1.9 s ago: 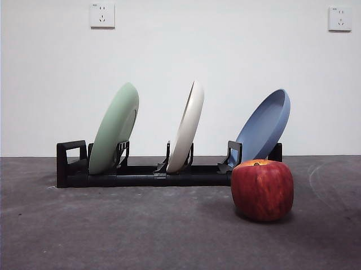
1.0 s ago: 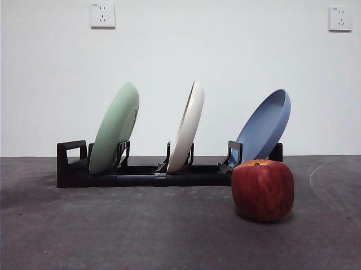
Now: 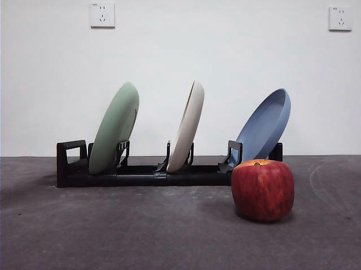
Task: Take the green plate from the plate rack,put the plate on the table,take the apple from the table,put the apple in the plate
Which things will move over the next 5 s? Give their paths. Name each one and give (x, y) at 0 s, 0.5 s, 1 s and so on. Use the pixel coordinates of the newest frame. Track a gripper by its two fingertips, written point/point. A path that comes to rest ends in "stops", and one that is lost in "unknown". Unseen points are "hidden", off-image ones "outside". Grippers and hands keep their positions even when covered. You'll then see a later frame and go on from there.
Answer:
green plate: (115, 128) (115, 128) (115, 128) (115, 128) (116, 127) (120, 104) (111, 28) hidden hidden (61, 28) (75, 119)
left gripper: outside (93, 29)/(129, 1) (102, 55)/(138, 35) (110, 87)/(146, 73) (122, 92)/(143, 88) (132, 69)/(142, 71) outside outside outside outside (121, 103)/(126, 94)

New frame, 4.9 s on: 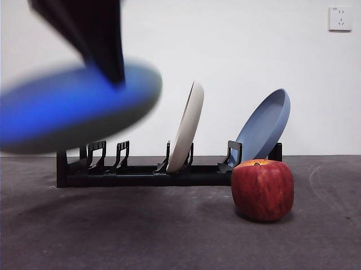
green plate: (73, 107) (88, 201) (87, 205) stops
red apple: (262, 190) (262, 190) (262, 190) (262, 190) (262, 190) (262, 190) (262, 190) (262, 190) (262, 190) (243, 180) (157, 85)
left gripper: (117, 87)/(123, 79) (143, 211)/(150, 201) (133, 167)/(149, 165) (125, 133)/(148, 137) outside outside outside outside outside outside outside
right gripper: outside outside outside (284, 0)/(321, 10) (281, 0)/(326, 25) (265, 52)/(319, 84) (249, 73)/(305, 100) (233, 124)/(290, 141) (223, 169)/(288, 171) (213, 166)/(270, 163) (133, 66)/(186, 83)

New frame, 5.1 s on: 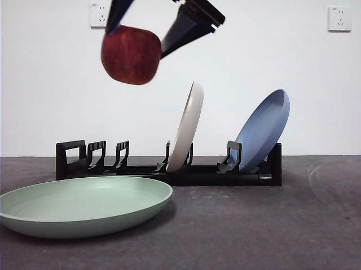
red apple: (131, 55) (96, 148) (82, 186) (85, 186) (82, 186) stops
right gripper: (108, 34)/(160, 57) (69, 133)/(125, 142) (54, 176)/(115, 175) (56, 177)/(117, 175) (49, 175)/(124, 178) (127, 0)/(183, 18) outside outside outside outside outside

